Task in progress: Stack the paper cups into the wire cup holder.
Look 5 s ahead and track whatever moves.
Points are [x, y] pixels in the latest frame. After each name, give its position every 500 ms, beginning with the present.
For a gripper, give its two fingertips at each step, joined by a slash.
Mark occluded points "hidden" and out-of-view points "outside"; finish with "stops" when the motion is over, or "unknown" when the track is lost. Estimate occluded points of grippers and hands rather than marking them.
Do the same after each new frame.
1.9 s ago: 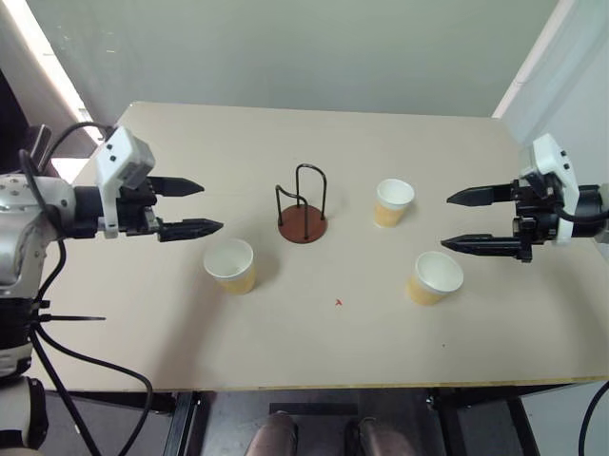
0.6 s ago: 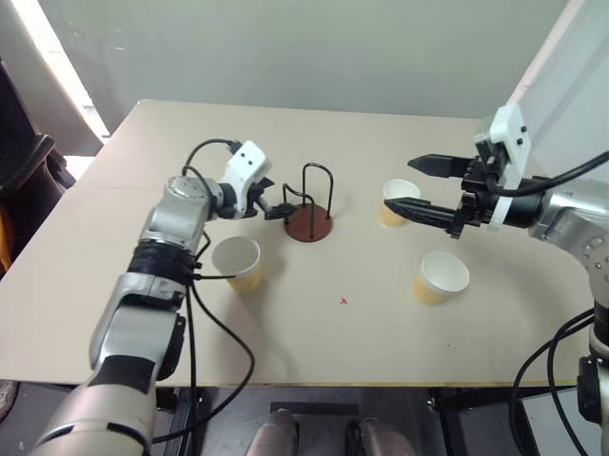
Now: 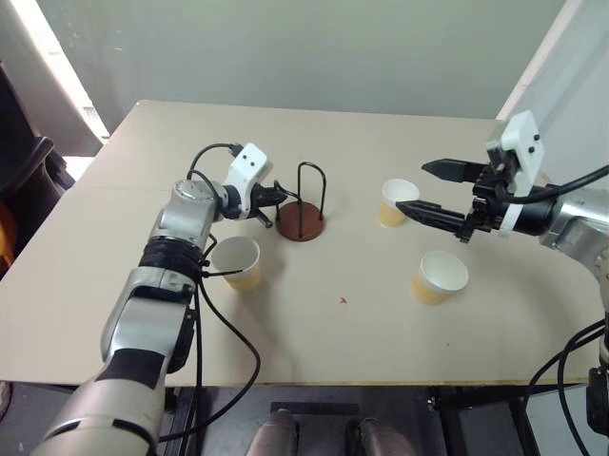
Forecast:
wire cup holder with wooden base: [300, 206] [358, 243] [351, 278] [348, 293] [348, 293] [347, 292] [343, 291] stops
yellow and white paper cup: [438, 277] [438, 277] [438, 277] [438, 277] [438, 277] [437, 276] [434, 272] [428, 251] [369, 216] [363, 243] [345, 281]
left gripper: [285, 195]/[287, 198] [344, 219]/[344, 224] [342, 251]/[342, 260] [336, 251]/[338, 280] [297, 207]/[302, 253] [275, 210]/[278, 264] [278, 212]/[280, 269] [275, 209]/[277, 265] [278, 216]/[280, 270] [263, 218]/[268, 271] [264, 209]/[272, 261]
right gripper: [421, 167]/[395, 203] [428, 221]/[420, 268] [433, 233]/[426, 281] [437, 241]/[432, 290] [437, 257]/[432, 303] [436, 269]/[432, 310] [430, 276]/[426, 299] [433, 255]/[423, 263] [383, 221]/[374, 237] [373, 249]/[368, 264] [364, 231]/[377, 270]

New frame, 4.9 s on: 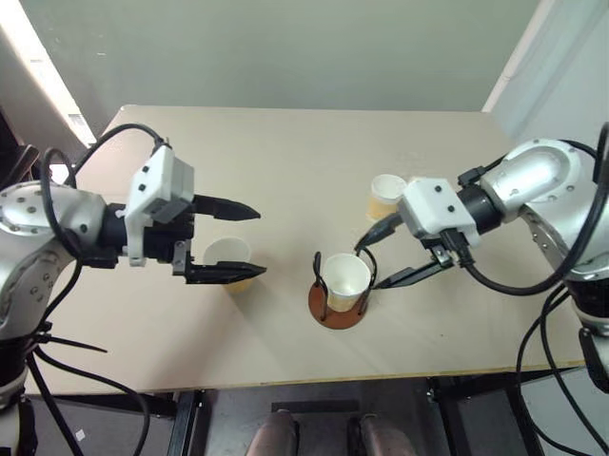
yellow and white paper cup: [387, 198] [387, 198] [387, 198] [387, 198] [375, 208] [361, 220] [351, 234] [341, 257] [337, 267] stops
left gripper: [261, 216]/[266, 270] [275, 180]/[293, 223] [279, 190]/[297, 234] [271, 193]/[291, 238] [263, 203]/[278, 251] [256, 216]/[263, 266] [253, 224]/[257, 275] [249, 224]/[255, 274] [231, 227]/[236, 276] [226, 249]/[227, 293] [237, 259]/[239, 280]
right gripper: [354, 249]/[372, 288] [405, 158]/[398, 198] [386, 182]/[381, 218] [382, 198]/[379, 210] [375, 211]/[372, 221] [368, 224]/[364, 237] [359, 241]/[356, 255] [346, 244]/[363, 276] [322, 199]/[336, 251] [315, 172]/[312, 224] [336, 170]/[329, 219]

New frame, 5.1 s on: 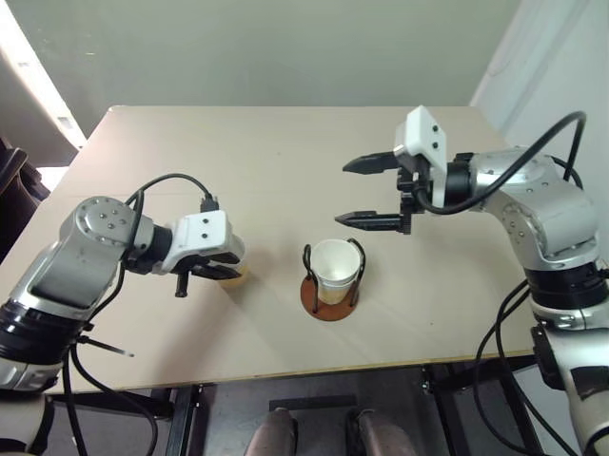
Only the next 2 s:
yellow and white paper cup: [225, 261] [257, 218] [317, 218] [334, 235] [337, 256]
left gripper: [240, 260]/[242, 276] [262, 223]/[265, 230] [315, 224]/[318, 235] [331, 242]/[332, 252] [340, 246]/[322, 275]
right gripper: [342, 169]/[334, 219] [395, 195]/[394, 245] [409, 203]/[406, 254] [417, 202]/[410, 252] [417, 201]/[409, 251]

